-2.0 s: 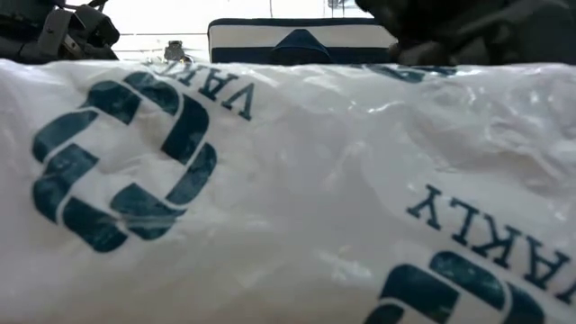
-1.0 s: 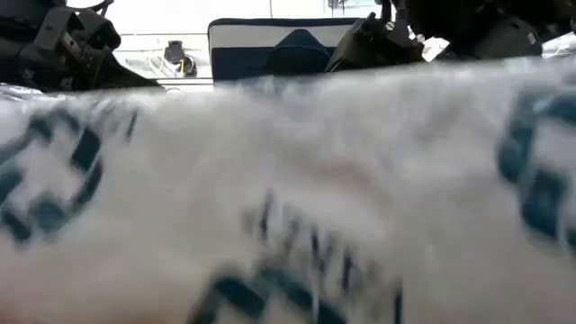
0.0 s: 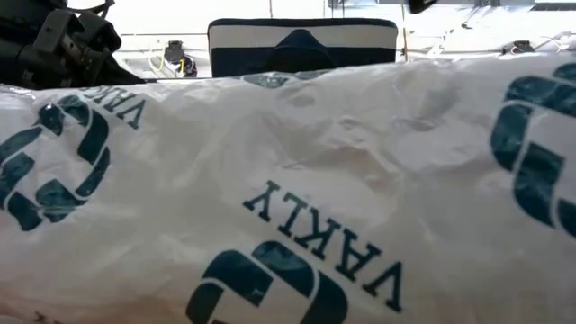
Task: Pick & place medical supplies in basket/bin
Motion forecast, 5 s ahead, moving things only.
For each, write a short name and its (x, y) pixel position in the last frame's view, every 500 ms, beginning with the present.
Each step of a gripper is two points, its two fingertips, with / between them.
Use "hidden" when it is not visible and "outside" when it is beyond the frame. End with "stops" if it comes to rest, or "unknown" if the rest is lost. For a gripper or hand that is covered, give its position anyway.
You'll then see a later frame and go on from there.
right gripper: (416, 9)/(436, 0) (468, 22)/(486, 27) outside outside (320, 18)/(333, 22) (301, 76)/(315, 81) (297, 85)/(315, 89) (293, 93)/(315, 97) (292, 95)/(320, 99) (292, 95)/(326, 99) (299, 65)/(332, 70)

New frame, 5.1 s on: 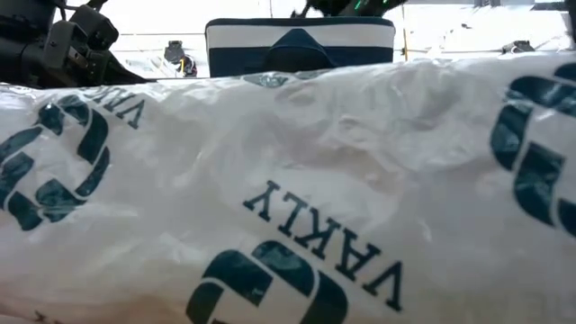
left gripper: (157, 86)/(149, 82) (156, 86)/(149, 82) (157, 83)/(150, 80) (160, 74)/(154, 70) (164, 65)/(158, 61) (246, 64)/(239, 60) (297, 95)/(288, 93) (298, 121)/(289, 119) (284, 136)/(275, 133) (274, 142)/(265, 139) (275, 142)/(266, 139)
right gripper: (301, 54)/(333, 59) (381, 15)/(404, 13) (452, 14)/(469, 9) (458, 37)/(473, 35) (464, 59)/(477, 61) (462, 59)/(476, 61) (462, 60)/(476, 62) (456, 59)/(470, 61) (448, 57)/(464, 59) (449, 57)/(464, 60) (454, 58)/(468, 61)

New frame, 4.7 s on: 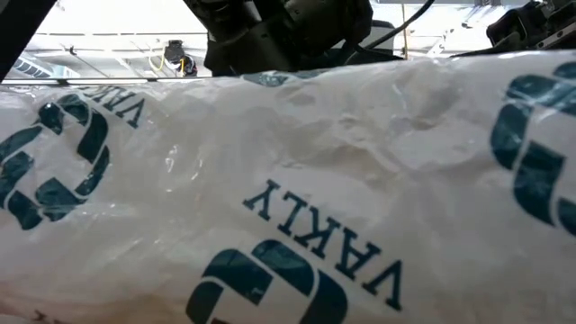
navy and white striped fabric basket: (300, 117) (301, 118) (301, 118) (301, 118) (301, 118) (301, 118) (299, 118) (302, 117) (308, 116) (314, 116) (317, 115)
white gauze roll: hidden hidden hidden hidden hidden hidden hidden hidden hidden (391, 43) (438, 29)
left gripper: (270, 144)/(261, 141) (278, 140)/(269, 138) (294, 121)/(285, 119) (263, 74)/(255, 70) (203, 68)/(196, 63) (181, 81)/(172, 73) (181, 81)/(170, 70) (184, 80)/(171, 67) (190, 80)/(174, 64) (196, 79)/(177, 61) (198, 78)/(178, 60)
right gripper: (450, 58)/(464, 60) (458, 59)/(471, 62) (465, 63)/(478, 65) (471, 67)/(487, 69) (464, 76)/(493, 79) (435, 92)/(473, 98) (394, 110)/(437, 118) (373, 102)/(417, 106) (365, 77)/(406, 72) (356, 51)/(396, 39) (402, 28)/(440, 14)

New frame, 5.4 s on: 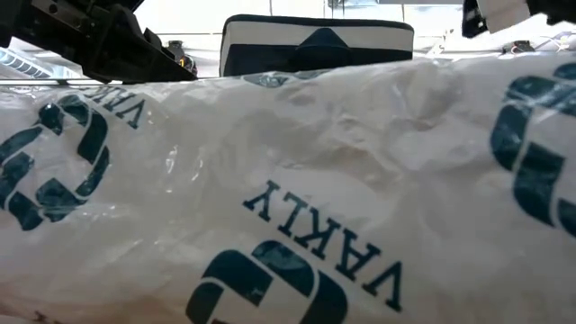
left gripper: (198, 78)/(177, 59) (198, 78)/(177, 59) (199, 78)/(177, 59) (199, 78)/(177, 59) (198, 78)/(178, 60) (197, 78)/(178, 60) (196, 78)/(179, 61) (192, 79)/(179, 62) (188, 79)/(178, 62) (183, 80)/(177, 63) (170, 69)/(152, 67)
right gripper: (468, 9)/(504, 0) (472, 20)/(508, 0) outside (320, 36)/(342, 40) (315, 52)/(341, 56) (309, 71)/(339, 76) (303, 91)/(338, 95) (344, 75)/(371, 85) (398, 51)/(413, 68) (452, 27)/(455, 51) (456, 32)/(461, 51)

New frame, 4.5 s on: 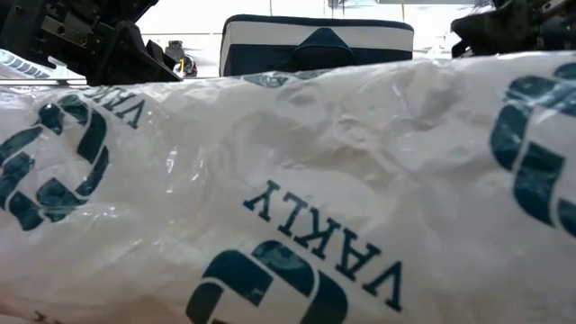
white VAKLY plastic package: (288, 198) (288, 198) (288, 198) (288, 198) (288, 198) (291, 199) (300, 199) (311, 196) (63, 95) (69, 103) (98, 82)
left gripper: (183, 80)/(177, 63) (170, 69)/(152, 67) (158, 57)/(127, 71) (151, 36)/(112, 62) (157, 20)/(99, 34) (153, 75)/(38, 68) (140, 112)/(32, 100) (112, 112)/(68, 112) (59, 0)/(40, 0) (55, 7)/(32, 7) (54, 9)/(35, 12)
right gripper: (452, 27)/(455, 51) (456, 32)/(461, 51) (460, 38)/(467, 51) (464, 42)/(472, 50) (463, 44)/(472, 52) (462, 47)/(471, 55) stops

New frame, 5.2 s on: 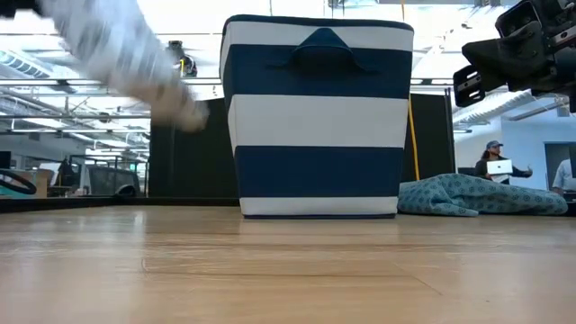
white VAKLY plastic package: (124, 56) (202, 7) (289, 5) (315, 11) (295, 40) (292, 59) hidden hidden hidden hidden hidden
left gripper: (56, 7)/(43, 13) outside outside (270, 0)/(256, 0) (281, 0)/(268, 2) (286, 23)/(274, 25) (296, 45)/(282, 47) (306, 55)/(277, 55) (308, 59)/(275, 59) (306, 75)/(280, 75) (306, 96)/(286, 96)
right gripper: (462, 48)/(471, 56) (462, 48)/(471, 56) (462, 46)/(471, 54) (462, 46)/(471, 54) (462, 45)/(471, 53) (462, 42)/(471, 50) (462, 42)/(471, 50) (462, 42)/(471, 50) (462, 38)/(471, 47) stops

